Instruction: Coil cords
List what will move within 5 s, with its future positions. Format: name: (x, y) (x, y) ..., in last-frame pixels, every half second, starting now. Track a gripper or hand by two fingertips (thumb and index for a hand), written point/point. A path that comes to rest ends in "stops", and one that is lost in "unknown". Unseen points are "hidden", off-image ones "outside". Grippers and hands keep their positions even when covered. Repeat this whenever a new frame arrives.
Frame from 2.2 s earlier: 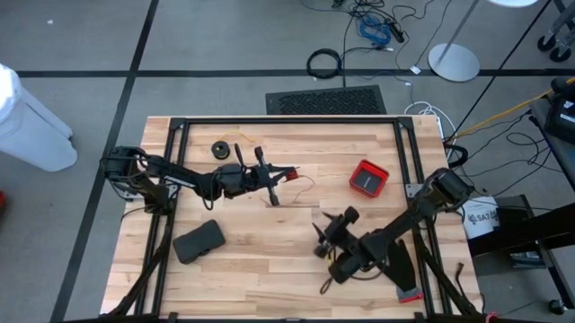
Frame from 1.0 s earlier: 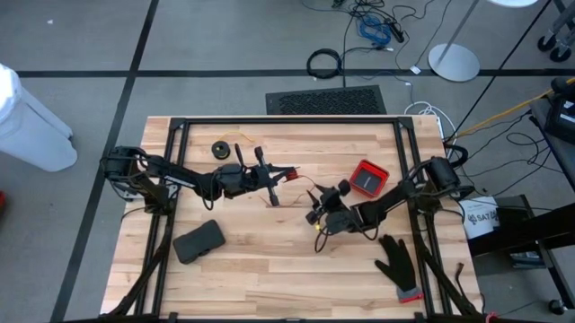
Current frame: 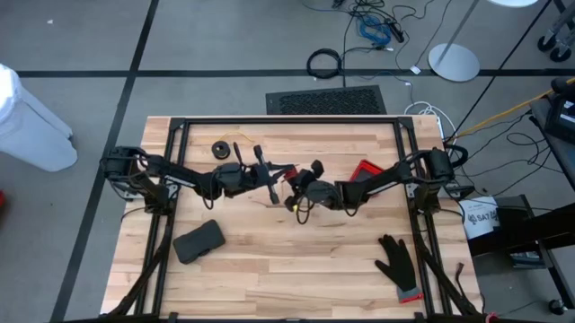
robot's left gripper: (294, 167)/(294, 167) (294, 168)/(294, 168) (293, 162)/(293, 162) (291, 158)/(291, 158) (290, 156)/(290, 156) (290, 155)/(290, 155) (291, 158)/(291, 158) (292, 161)/(292, 161) stops
robot's right gripper: (285, 176)/(285, 176) (283, 179)/(283, 179) (287, 171)/(287, 171) (287, 167)/(287, 167) (289, 166)/(289, 166) (284, 170)/(284, 170) (282, 177)/(282, 177) (285, 175)/(285, 175) (298, 165)/(298, 165) (310, 165)/(310, 165) (313, 184)/(316, 179)

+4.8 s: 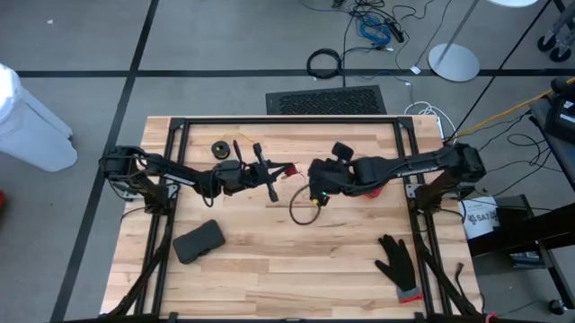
human hand: outside outside outside outside outside outside outside outside outside (107, 48)/(117, 50) (3, 123)/(11, 126)
robot's right gripper: (317, 170)/(318, 167) (303, 198)/(305, 192) (293, 192)/(295, 187) (290, 184)/(292, 179) (289, 180)/(292, 174) (288, 180)/(291, 175) (296, 180)/(299, 175) (291, 181)/(294, 175) (289, 179)/(292, 173) (273, 181)/(275, 176) (294, 178)/(297, 173)

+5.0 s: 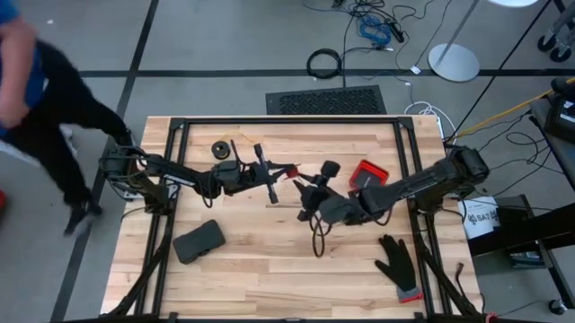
robot's right gripper: (294, 178)/(297, 173) (301, 184)/(304, 178) (306, 180)/(309, 176) (309, 185)/(310, 183) (303, 201)/(307, 194) (300, 197)/(304, 190) (301, 206)/(304, 199) (299, 198)/(303, 192) (299, 195)/(302, 188) (303, 179)/(304, 179) (302, 167)/(302, 167)

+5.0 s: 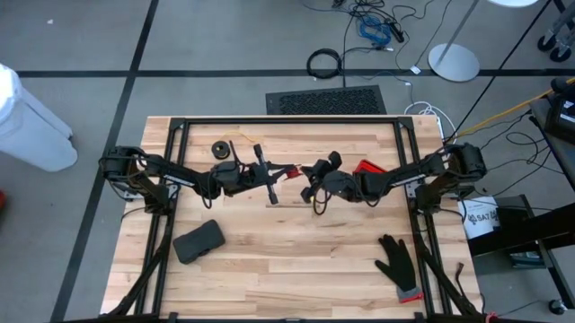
robot's right gripper: (302, 167)/(302, 167) (281, 176)/(281, 176) (285, 175)/(285, 175) (284, 175)/(284, 175) (280, 177)/(280, 177) (285, 172)/(285, 172) (308, 160)/(308, 160) (315, 181)/(315, 181) (294, 199)/(295, 195) (287, 201)/(289, 196) (285, 204)/(287, 199)

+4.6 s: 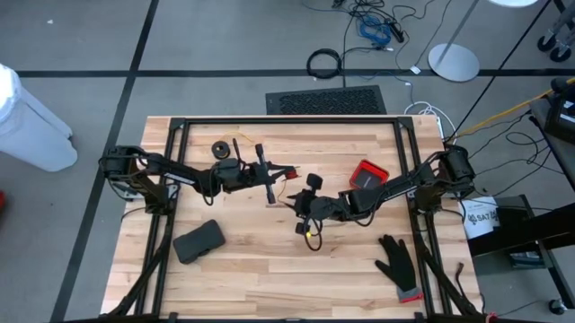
spool of red wire: (290, 174) (290, 174) (290, 174) (290, 174) (291, 174) (292, 175) (291, 174) (292, 176) (293, 169) (295, 159) (296, 161)
robot's left gripper: (293, 168)/(293, 168) (293, 168)/(293, 168) (293, 168)/(293, 168) (293, 168)/(293, 168) (293, 168)/(293, 168) (294, 169)/(294, 169) (294, 168)/(294, 168) (294, 170)/(294, 170) (294, 164)/(294, 164) (295, 154)/(295, 154) (297, 155)/(297, 155)
robot's right gripper: (286, 203)/(287, 198) (285, 204)/(287, 199) (281, 201)/(281, 200) (287, 199)/(287, 199) (312, 178)/(312, 178) (298, 174)/(298, 174) (296, 178)/(296, 178) (309, 170)/(309, 170) (293, 170)/(293, 170) (280, 171)/(280, 171) (276, 174)/(276, 174)

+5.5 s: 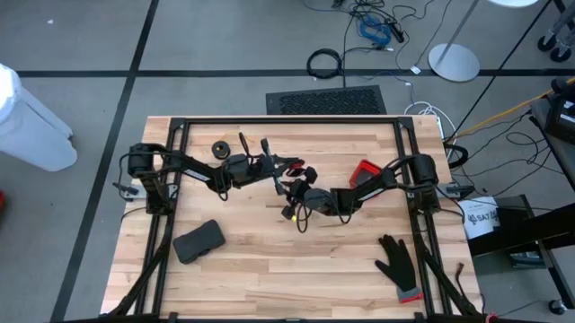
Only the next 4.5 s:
robot's left gripper: (298, 159)/(298, 159) (296, 155)/(296, 155) (297, 162)/(297, 162) (297, 170)/(297, 171) (296, 176)/(295, 181) (294, 191)/(294, 198) (277, 169)/(280, 177) (238, 164)/(242, 173) (226, 160)/(230, 167) (225, 157)/(230, 164)
robot's right gripper: (278, 186)/(280, 183) (279, 201)/(281, 197) (286, 227)/(288, 222) (293, 242)/(295, 236) (311, 230)/(313, 224) (322, 210)/(325, 205) (337, 193)/(339, 186) (372, 189)/(371, 182) (380, 188)/(380, 181) (367, 192)/(367, 186)

